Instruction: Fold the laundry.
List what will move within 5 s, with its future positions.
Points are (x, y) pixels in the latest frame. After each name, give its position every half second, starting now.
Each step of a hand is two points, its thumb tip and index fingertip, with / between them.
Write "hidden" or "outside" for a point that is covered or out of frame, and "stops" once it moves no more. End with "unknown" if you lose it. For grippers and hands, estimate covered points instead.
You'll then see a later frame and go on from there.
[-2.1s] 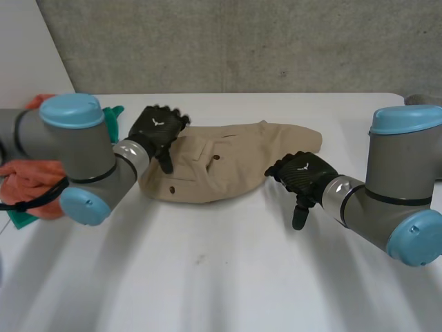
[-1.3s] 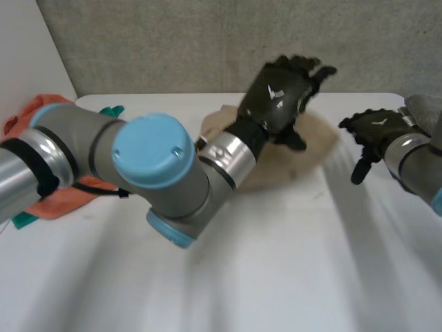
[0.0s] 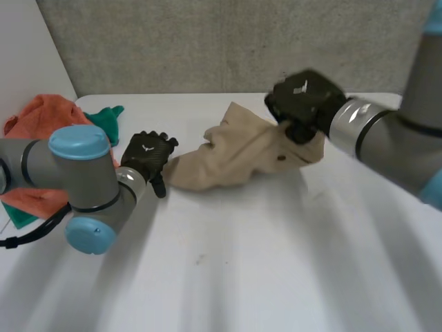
khaki shorts: (244, 149) (225, 113) (212, 62) (209, 46) (229, 178) (234, 198) (232, 200) stops
left robot hand: (162, 196)/(176, 143) (116, 69)/(115, 50) outside outside (135, 206)/(140, 195) (112, 211)/(118, 200) (111, 209)/(117, 198) (109, 207)/(115, 196) (112, 207)/(117, 197) (112, 207)/(117, 197) (116, 207)/(121, 196)
right robot hand: (289, 133)/(279, 122) (338, 104)/(341, 89) outside outside (319, 222)/(305, 204) (329, 231)/(298, 182) (288, 216)/(260, 163) (247, 202)/(222, 145) (256, 189)/(238, 142) (269, 158)/(262, 113) (288, 133)/(288, 83)

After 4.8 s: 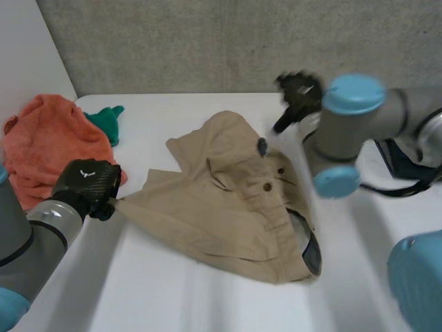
khaki shorts: (231, 202) (231, 202) (231, 202) (244, 185) (247, 185) (247, 188) (247, 192) (246, 193) (240, 185) (235, 176) (231, 219)
left robot hand: (111, 207)/(117, 196) (124, 206)/(128, 194) (117, 209)/(122, 197) (125, 214)/(131, 202) (132, 210)/(138, 198) (138, 197)/(144, 185) (145, 183)/(151, 170) (149, 177)/(156, 164) (147, 204)/(156, 189) (145, 230)/(157, 215) (135, 236)/(155, 196)
right robot hand: (276, 131)/(278, 80) (307, 138)/(303, 87) (276, 151)/(269, 134) (311, 115)/(307, 85) (349, 153)/(327, 103) (351, 170)/(329, 130) (344, 176)/(329, 153) (338, 183)/(328, 174) (333, 193)/(323, 185) (328, 204)/(317, 196) (329, 243)/(317, 236)

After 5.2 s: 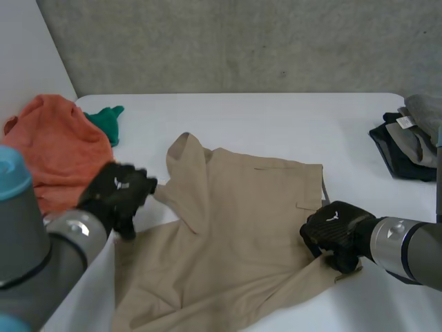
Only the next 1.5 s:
left robot hand: (130, 237)/(155, 184) (160, 207)/(171, 194) (140, 195)/(160, 160) (133, 331)/(153, 297)
right robot hand: (329, 261)/(318, 255) (327, 252)/(315, 243) (325, 250)/(311, 243) (329, 241)/(317, 233)

